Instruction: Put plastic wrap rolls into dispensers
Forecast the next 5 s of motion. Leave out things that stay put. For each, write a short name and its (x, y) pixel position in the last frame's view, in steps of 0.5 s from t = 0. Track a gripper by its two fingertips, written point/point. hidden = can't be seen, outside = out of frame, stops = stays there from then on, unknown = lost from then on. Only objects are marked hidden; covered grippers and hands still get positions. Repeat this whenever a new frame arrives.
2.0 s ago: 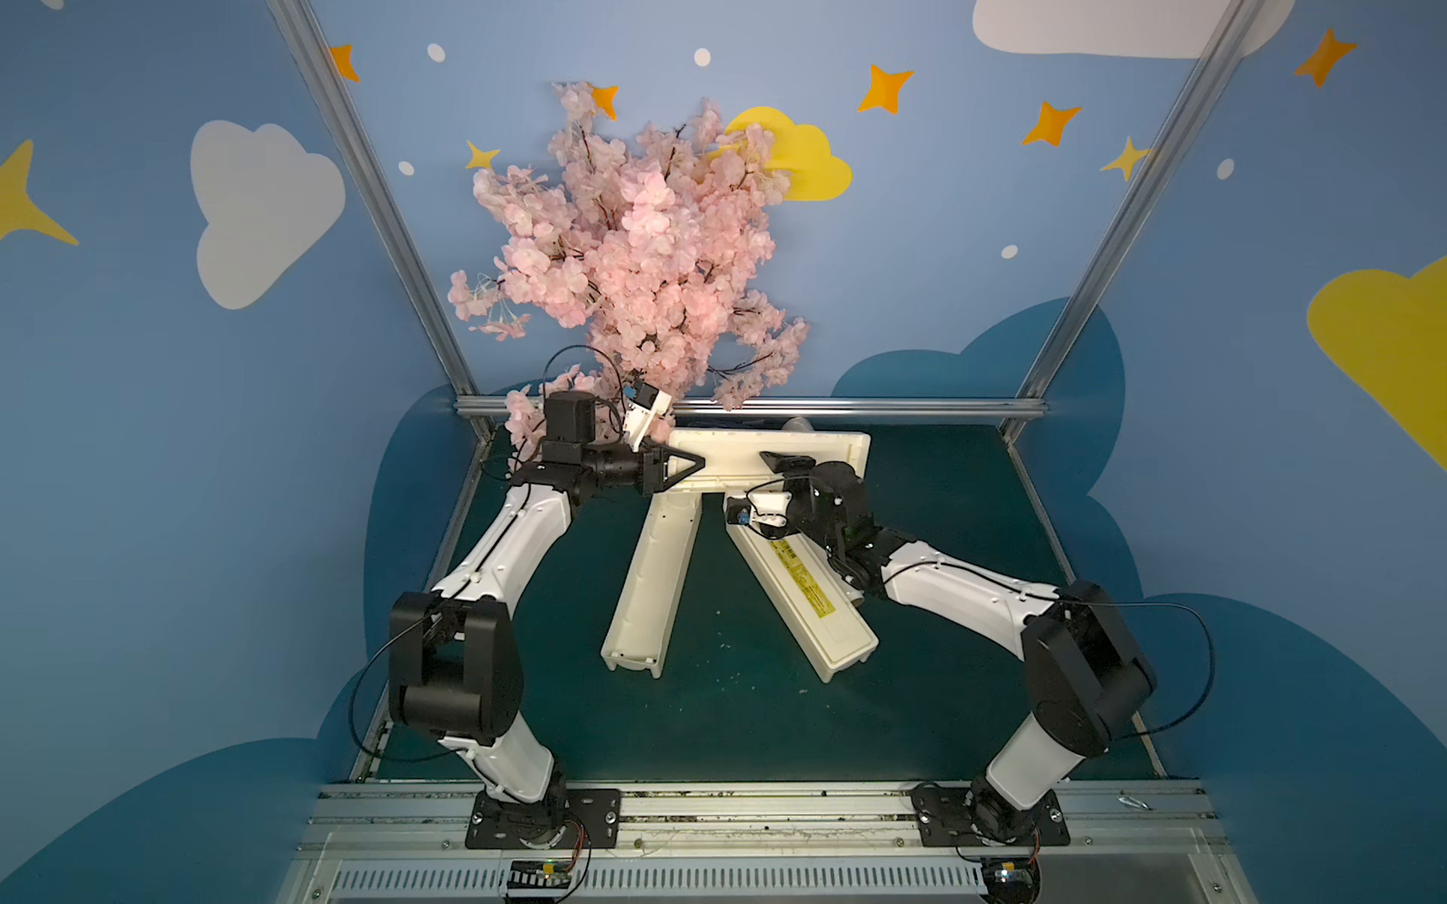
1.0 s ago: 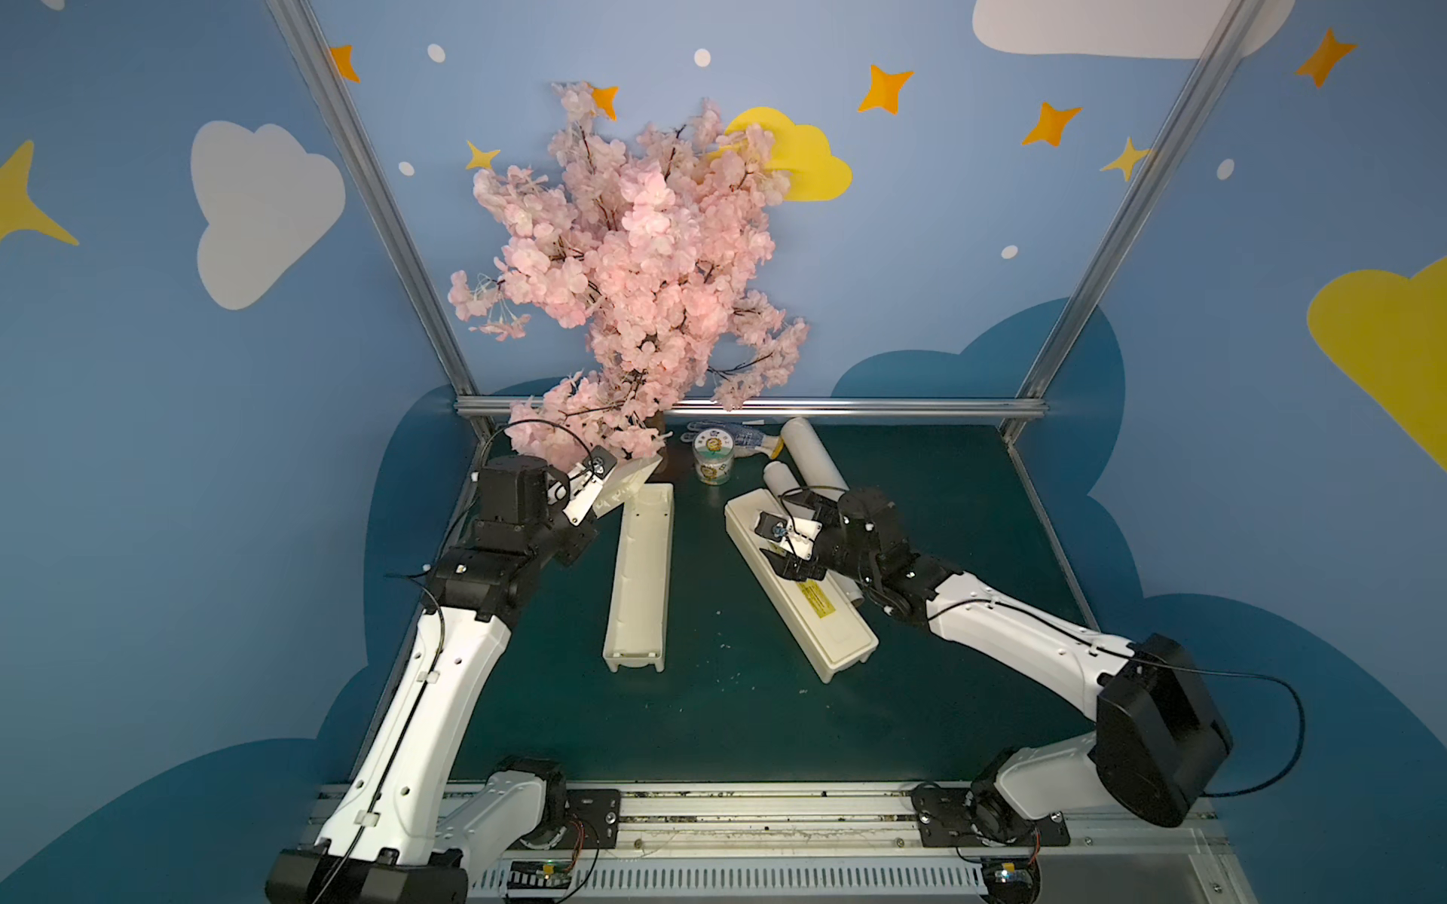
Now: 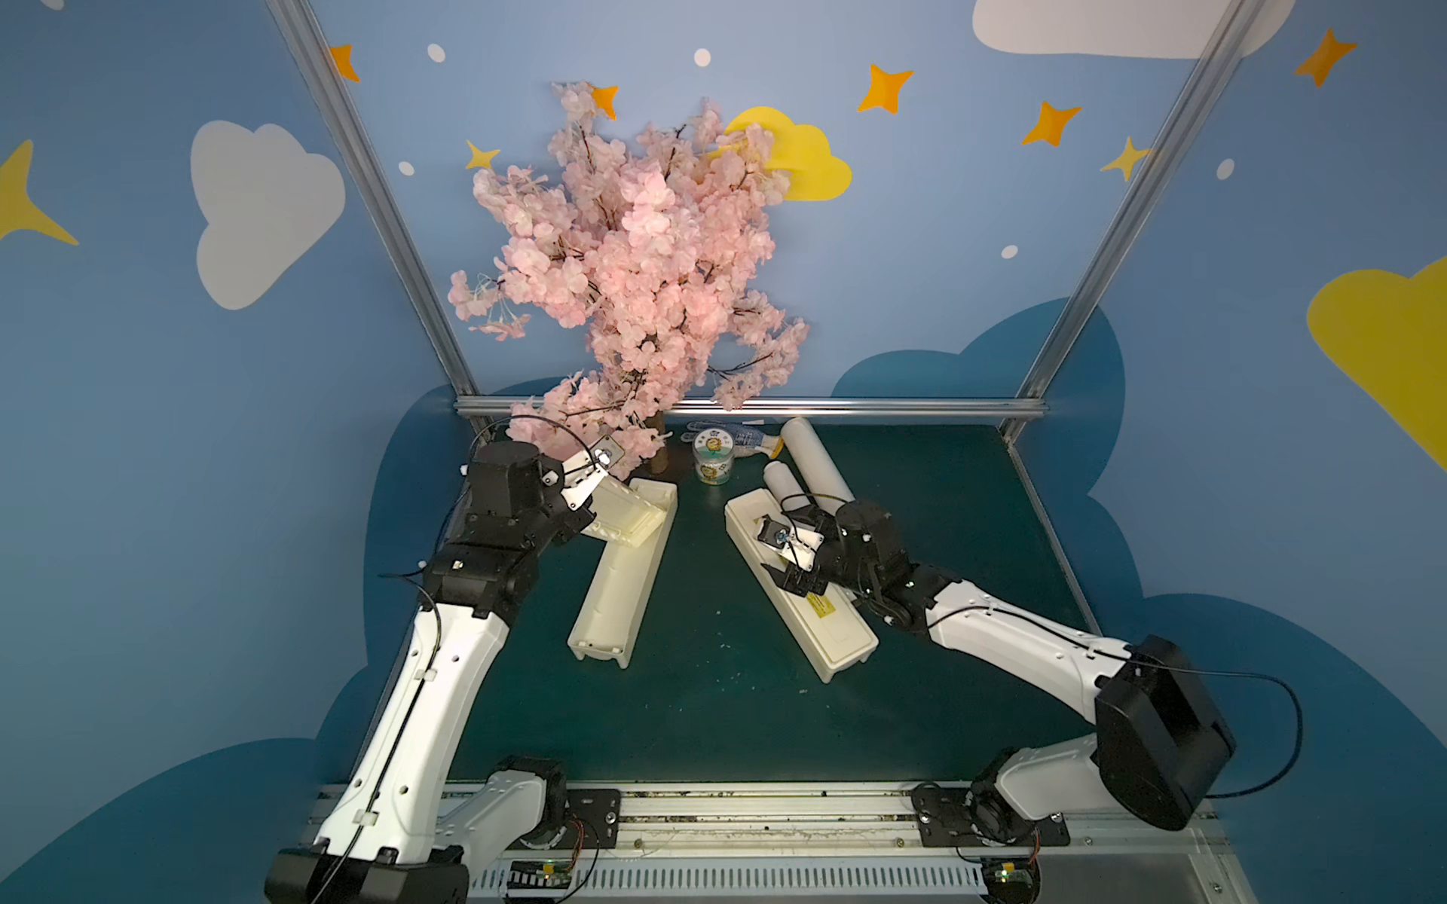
cream dispenser lid with yellow label: (601, 506) (606, 468) hidden hidden (531, 558) (537, 570) stops
robot's left gripper: (565, 465)/(577, 476) (580, 418)/(590, 431) (538, 430)/(545, 442) (526, 479)/(533, 490) (525, 559)/(543, 586) (524, 598)/(550, 633) (535, 629)/(559, 669) (530, 582)/(559, 619) (559, 532)/(594, 554) (580, 551)/(610, 560) (605, 562)/(617, 561)
robot's right gripper: (765, 563)/(783, 517) (764, 565)/(783, 519) (758, 569)/(775, 523) (754, 573)/(771, 527) (754, 579)/(771, 534) (759, 587)/(776, 541) (763, 588)/(781, 542) (766, 585)/(785, 540) (768, 575)/(790, 531) (775, 572)/(799, 530) (830, 492)/(869, 472)

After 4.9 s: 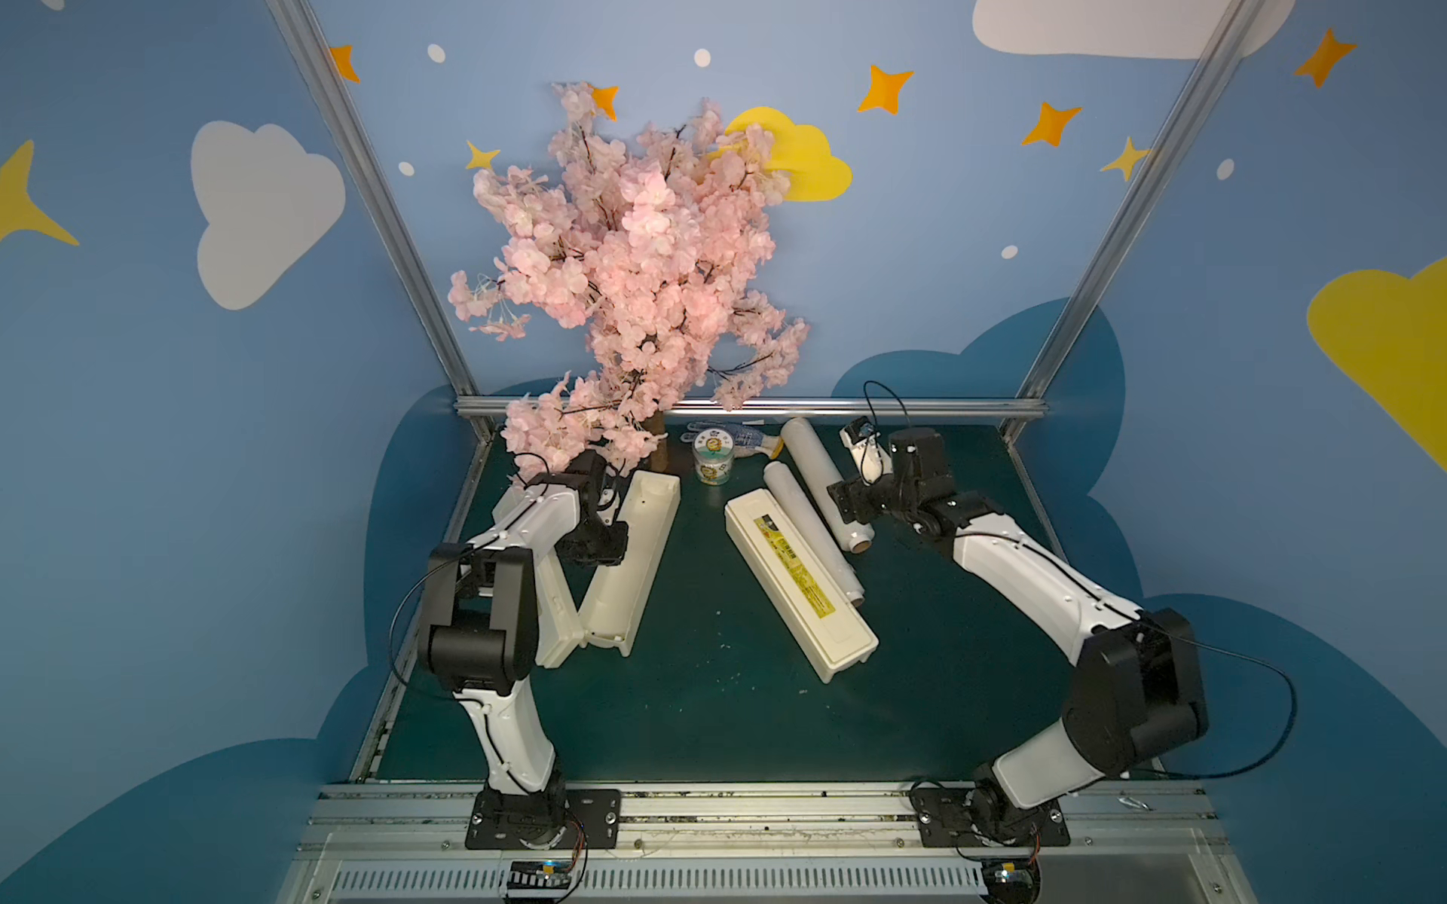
cream dispenser base tray: (629, 560) (647, 564) (670, 573) (685, 585) stops
thick white plastic wrap roll: (828, 484) (828, 484) (828, 484) (828, 484) (828, 484) (830, 484) (846, 474) (796, 494) (725, 546) (701, 562) (690, 567)
robot's left gripper: (603, 560)/(616, 561) (625, 569)/(632, 567) (648, 595)/(655, 592) (652, 600)/(674, 590) (638, 573)/(666, 565) (616, 554)/(645, 547) (596, 549)/(624, 540) (574, 534)/(603, 523) (533, 538)/(561, 520) (545, 550)/(571, 531) (551, 553)/(576, 533)
robot's right gripper: (828, 490)/(868, 469) (830, 514)/(867, 498) (824, 499)/(860, 488) (815, 493)/(849, 485) (815, 498)/(848, 489) (814, 495)/(842, 488) (827, 484)/(857, 477) (787, 482)/(821, 472) (703, 557)/(737, 546) (676, 575)/(710, 566) (668, 579)/(703, 571)

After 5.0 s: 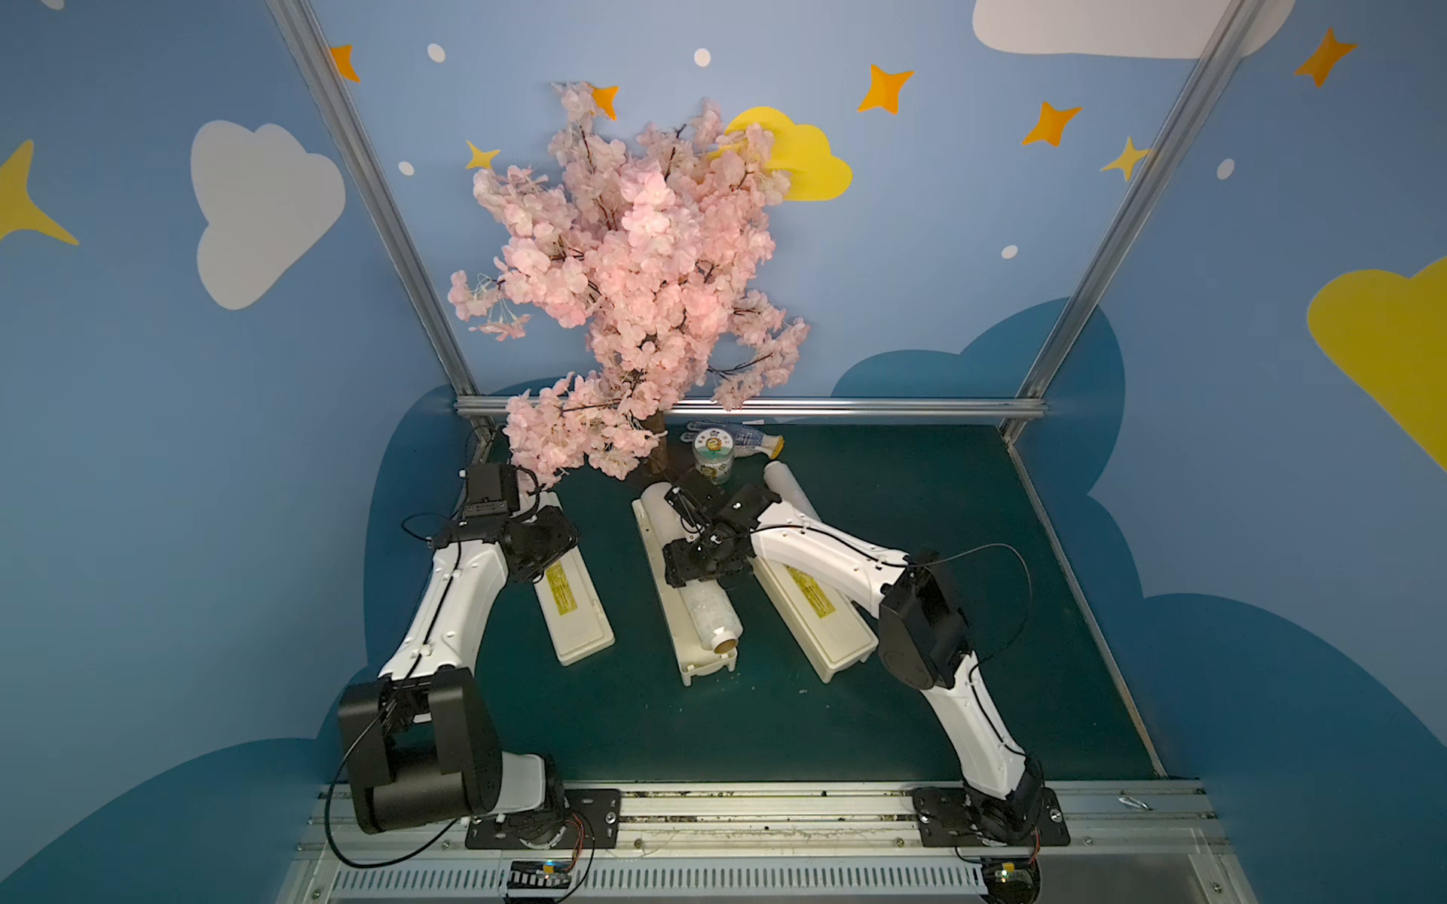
thick white plastic wrap roll: (690, 567) (687, 574) (674, 585) (671, 577) (670, 582) (671, 595) (669, 597) (667, 599) (666, 596) (662, 590) (653, 565)
robot's right gripper: (668, 579)/(703, 571) (664, 582)/(699, 574) (653, 593)/(689, 583) (650, 588)/(686, 577) (646, 588)/(682, 579) (645, 604)/(681, 594) (645, 607)/(682, 598) (644, 607)/(680, 597) (640, 600)/(676, 590) (637, 594)/(673, 584) (633, 573)/(669, 564)

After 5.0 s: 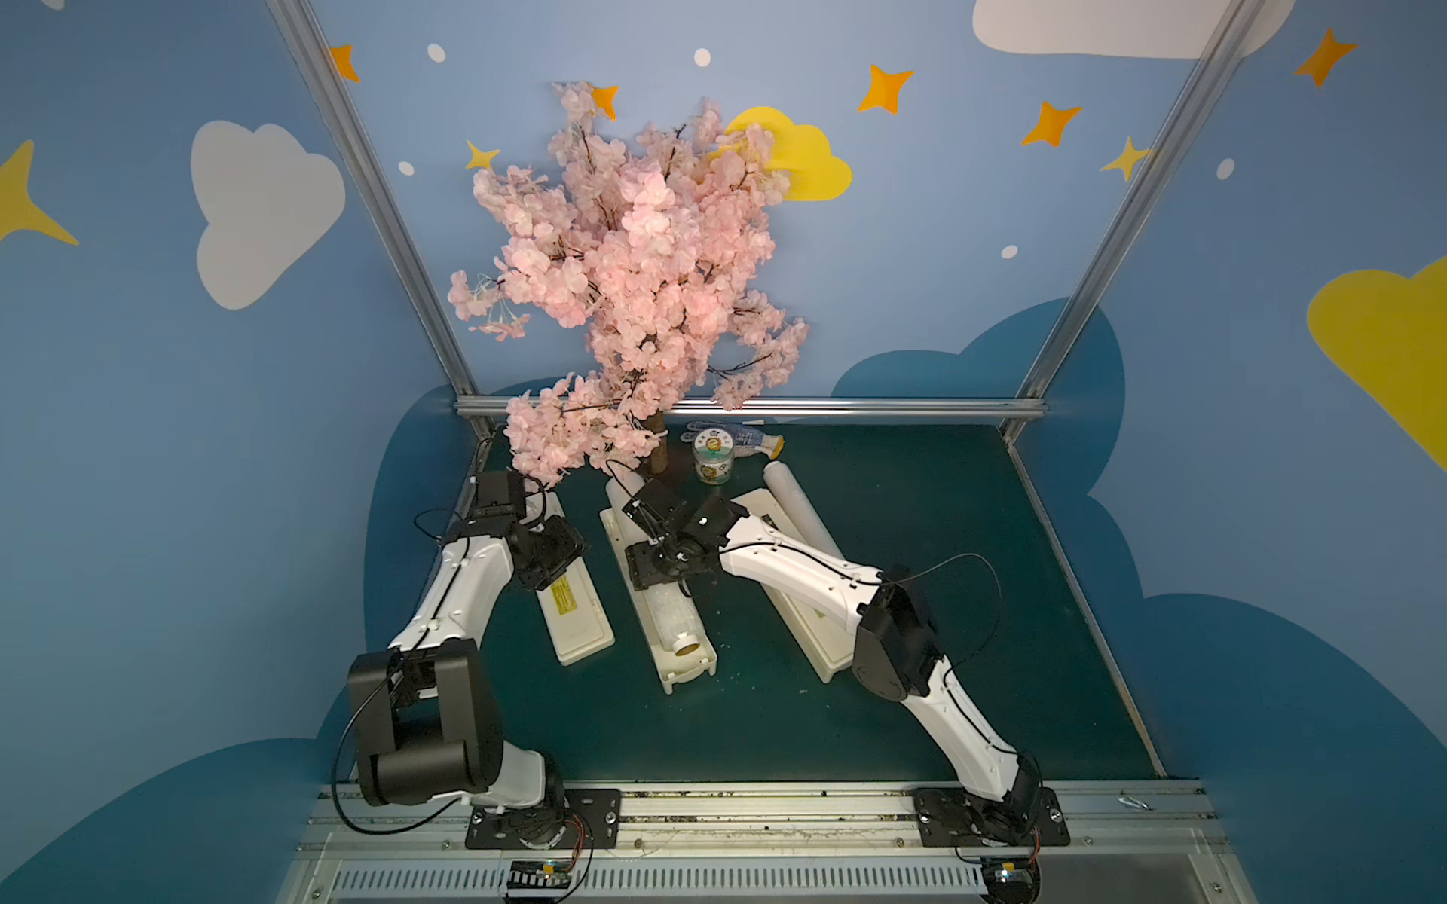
thick white plastic wrap roll: (653, 565) (651, 567) (662, 588) (662, 591) stops
robot's left gripper: (562, 566)/(585, 545) (563, 568)/(586, 547) (563, 569)/(586, 548) (561, 569)/(584, 548) (555, 570)/(580, 550) (554, 571)/(580, 550) (546, 576)/(575, 556) (535, 598)/(572, 580) (538, 610)/(588, 588) (544, 622)/(593, 599) (546, 621)/(593, 599)
robot's right gripper: (633, 573)/(669, 564) (631, 573)/(667, 564) (638, 593)/(674, 584) (638, 599)/(674, 589) (640, 604)/(676, 594) (624, 589)/(664, 573) (638, 542)/(680, 523) (701, 533)/(740, 518) (716, 524)/(753, 514) stops

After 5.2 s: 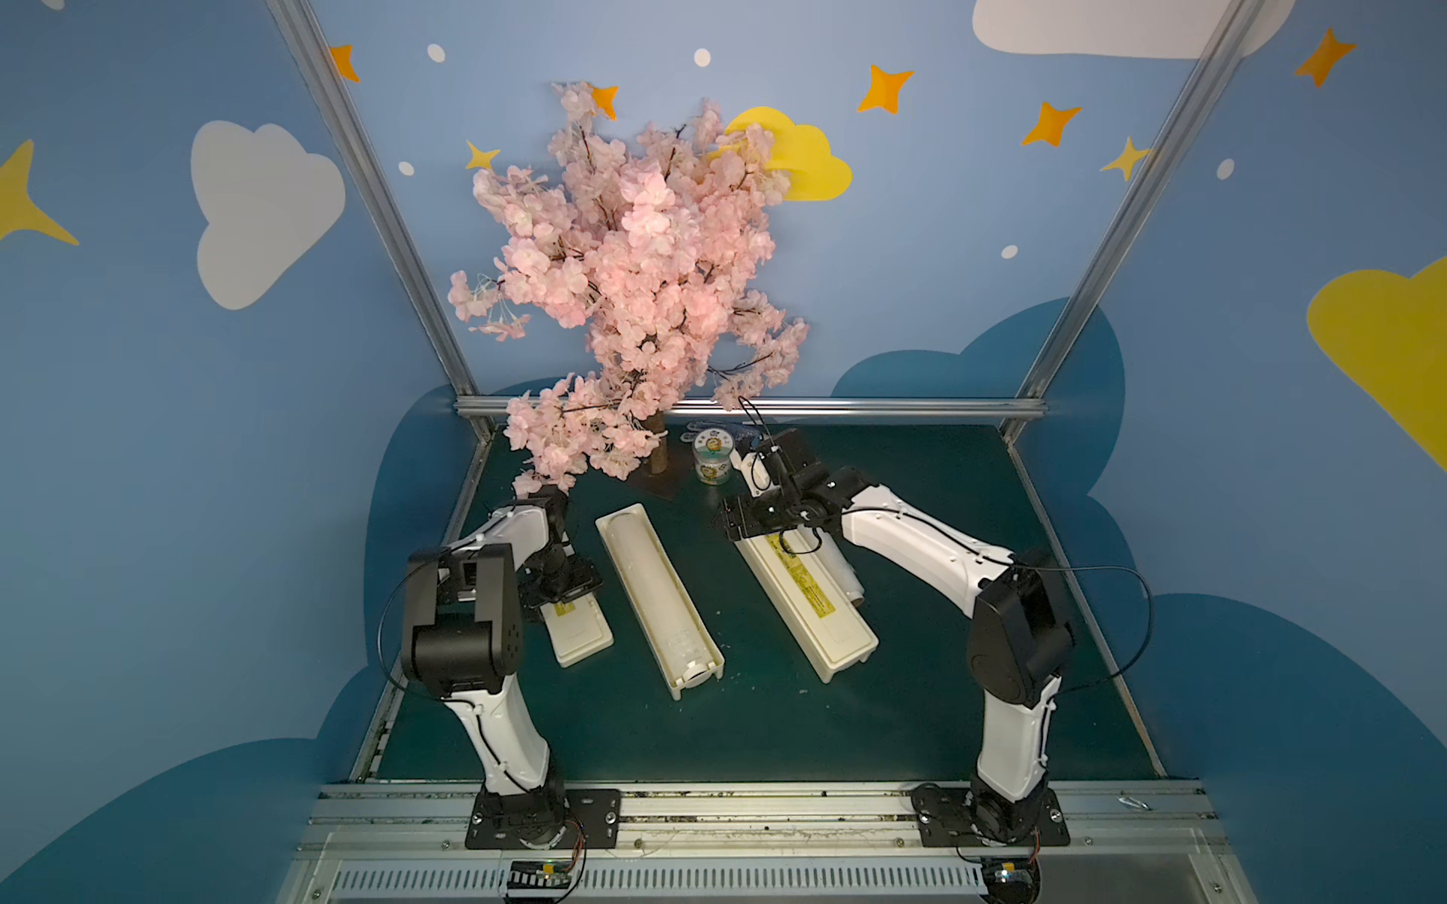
cream dispenser lid with yellow label: (561, 576) (561, 558) (610, 572) (648, 579) (659, 583) stops
robot's left gripper: (547, 620)/(592, 600) (553, 596)/(597, 572) (606, 616)/(651, 592) (643, 618)/(687, 596) stops
robot's right gripper: (714, 523)/(751, 515) (733, 516)/(770, 509) (755, 537)/(792, 531) (766, 538)/(802, 532) (778, 541)/(813, 536) (781, 542)/(815, 538) (782, 546)/(817, 542) (782, 547)/(817, 544) (785, 546)/(820, 543) (778, 550)/(810, 545) (765, 573)/(790, 561)

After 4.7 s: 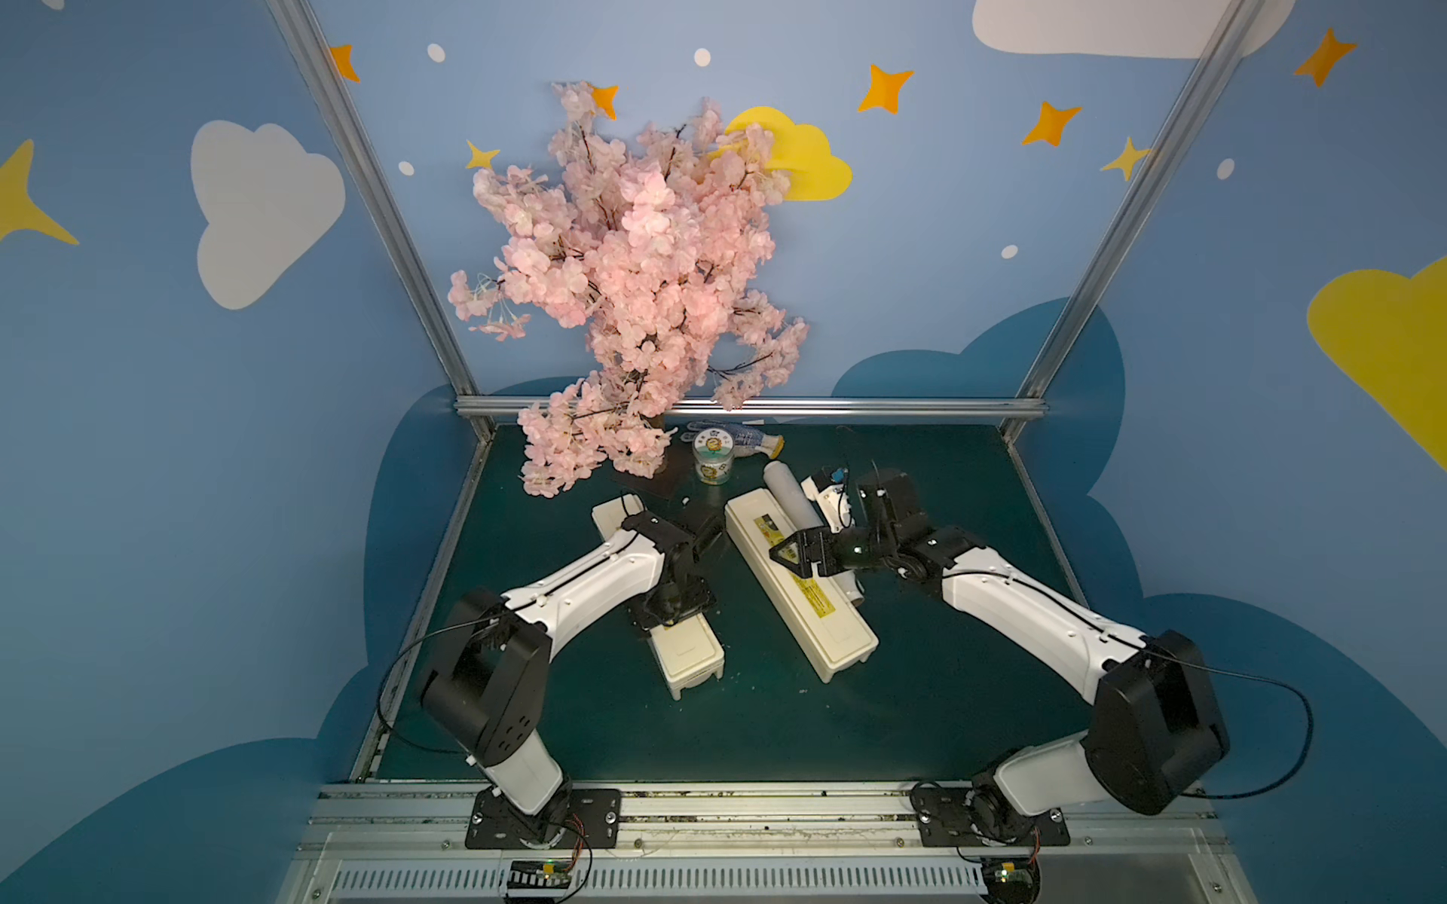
robot's right gripper: (773, 553)/(803, 545) (764, 575)/(788, 563) (754, 588)/(771, 572) (742, 632)/(752, 614) (741, 641)/(750, 622) (730, 660)/(741, 644) (707, 655)/(720, 639) (700, 652)/(711, 638) stops

